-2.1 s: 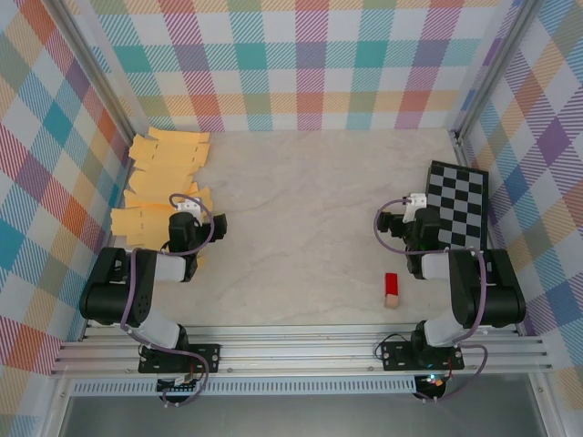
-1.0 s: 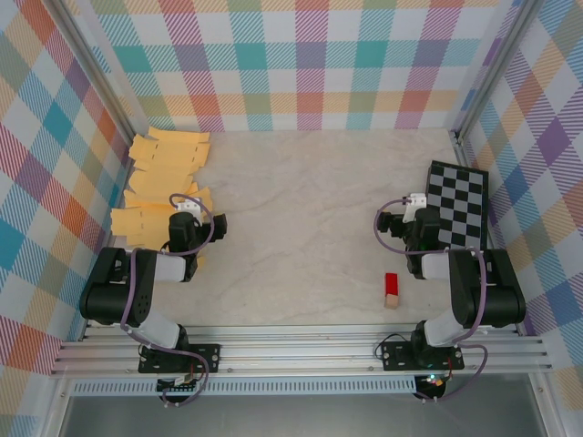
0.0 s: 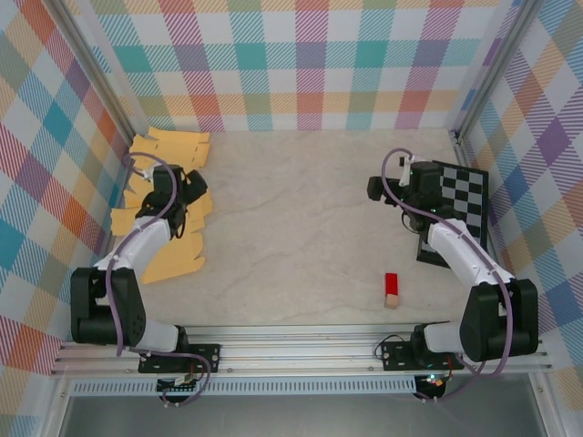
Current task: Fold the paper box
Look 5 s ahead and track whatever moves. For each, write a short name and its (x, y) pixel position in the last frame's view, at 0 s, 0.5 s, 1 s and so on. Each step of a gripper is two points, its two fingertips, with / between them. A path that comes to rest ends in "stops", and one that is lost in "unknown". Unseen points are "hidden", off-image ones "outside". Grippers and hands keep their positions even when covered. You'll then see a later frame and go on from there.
yellow paper box blank: (165, 231) (165, 231) (166, 232) (183, 238) (224, 251) (288, 246) (291, 243) (291, 242) (294, 237) (297, 231) (300, 227)
robot's left gripper: (168, 197)/(195, 180) (190, 211)/(218, 203) (202, 199)/(211, 198) (207, 204)/(208, 204) (254, 203)/(255, 203) (322, 209)/(323, 209) (260, 200)/(277, 193) (230, 236)/(247, 228) (255, 218)/(256, 218) (265, 193)/(266, 193) (267, 197)/(268, 198)
robot's right gripper: (375, 182)/(406, 185) (363, 192)/(394, 194) (356, 191)/(386, 194) (361, 192)/(392, 194) (369, 197)/(402, 200) (379, 207)/(413, 211) (366, 211)/(399, 213) (332, 210)/(357, 203) (320, 198)/(332, 185) (318, 188)/(321, 174) (331, 189)/(332, 176)

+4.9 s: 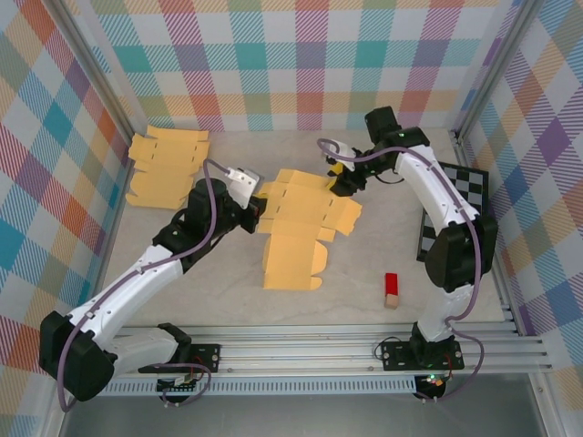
yellow paper box blank: (300, 226) (301, 230) (298, 226) (307, 233) (306, 236) (308, 241) (310, 243) (313, 244) (314, 248) (314, 251) (312, 242)
robot's left gripper: (266, 196)/(267, 197) (267, 199)/(267, 199) (259, 194)/(265, 198) (239, 169)/(256, 173) (264, 185)/(276, 197) (255, 176)/(267, 187) (277, 185)/(287, 196) (290, 195)/(299, 207) (301, 200)/(304, 204) (301, 203)/(305, 209) (246, 209)/(260, 215)
robot's right gripper: (328, 189)/(330, 175) (333, 194)/(335, 182) (335, 192)/(335, 192) (340, 198)/(340, 198) (340, 198)/(340, 198) (338, 204)/(338, 204) (340, 204)/(340, 204) (340, 205)/(340, 205) (340, 208)/(340, 208) (340, 211)/(340, 211) (341, 205)/(341, 205)

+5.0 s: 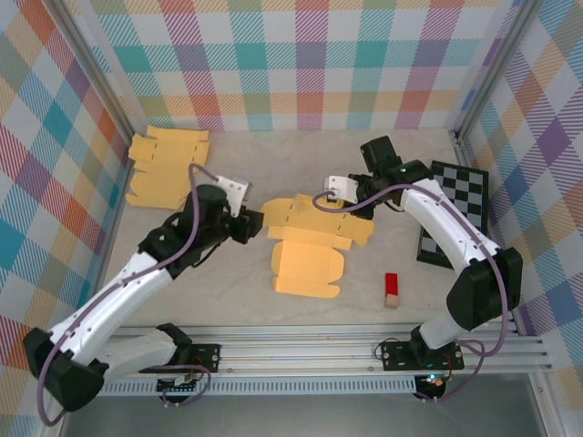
yellow paper box blank: (312, 242) (314, 239) (313, 240) (311, 240) (312, 242) (314, 252) (316, 254) (314, 242) (321, 245) stops
robot's left gripper: (246, 208)/(261, 214) (260, 239)/(274, 241) (265, 230)/(282, 233) (275, 227)/(288, 229) (289, 228)/(301, 228) (302, 237)/(314, 236) (292, 229)/(306, 229) (234, 217)/(250, 218) (244, 230)/(259, 234) (255, 226)/(269, 232) (240, 224)/(254, 228)
robot's right gripper: (341, 205)/(341, 205) (344, 204)/(344, 204) (341, 207)/(341, 207) (341, 208)/(341, 208) (340, 210)/(340, 210) (340, 219)/(340, 219) (343, 220)/(343, 220) (340, 206)/(340, 206) (340, 206)/(340, 206) (339, 211)/(339, 211) (338, 210)/(338, 210)

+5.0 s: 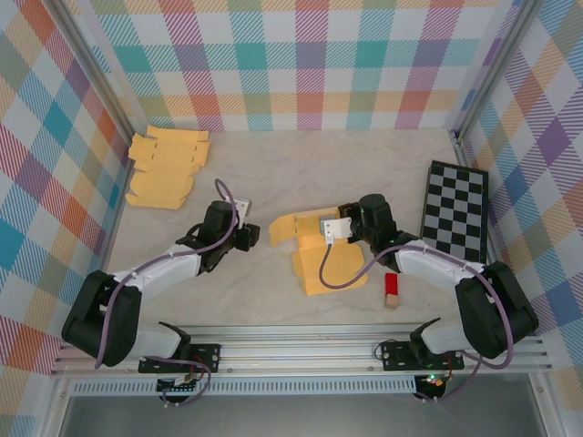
robot's left gripper: (240, 224)/(255, 228) (261, 219)/(275, 225) (275, 232)/(288, 240) (286, 237)/(300, 247) (289, 232)/(305, 241) (293, 230)/(308, 237) (293, 230)/(303, 234) (297, 222)/(299, 222) (298, 217)/(300, 217) (295, 218)/(301, 219) (288, 221)/(303, 224)

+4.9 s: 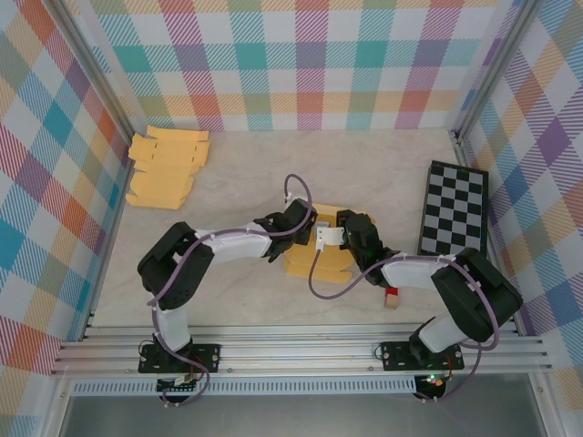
yellow paper box blank: (324, 241) (324, 241) (324, 241) (324, 241) (324, 241) (324, 241) (324, 241) (321, 239) (318, 236) (316, 234) (315, 233)
robot's left gripper: (289, 222)/(304, 225) (268, 213)/(285, 216) (282, 201)/(298, 198) (298, 207)/(305, 206) (292, 200)/(302, 199) (274, 232)/(287, 235) (287, 221)/(297, 226) (295, 214)/(296, 215) (294, 214)/(295, 214) (286, 214)/(287, 214) (283, 215)/(284, 215)
robot's right gripper: (339, 214)/(339, 214) (339, 213)/(339, 213) (337, 214)/(337, 214) (337, 214)/(337, 214) (337, 214)/(337, 214) (337, 214)/(337, 214) (337, 214)/(337, 214) (337, 213)/(337, 213) (339, 216)/(339, 212) (358, 203)/(366, 195) (345, 197)/(355, 198)

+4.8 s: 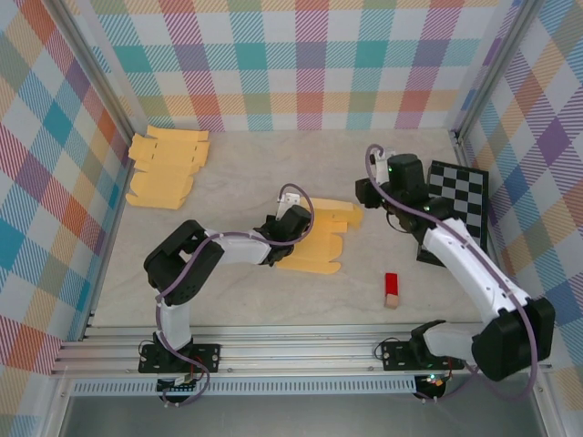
yellow paper box blank: (315, 233) (315, 233) (314, 232) (313, 232) (312, 231) (312, 231) (310, 229) (309, 227) stops
robot's right gripper: (359, 184)/(369, 183) (338, 205)/(350, 208) (331, 204)/(343, 207) (326, 200)/(336, 203) (329, 202)/(329, 202) (334, 204)/(340, 207) (341, 216)/(346, 218) (339, 214)/(342, 216) (328, 207)/(330, 208) (312, 207)/(312, 207) (311, 206)/(312, 207)

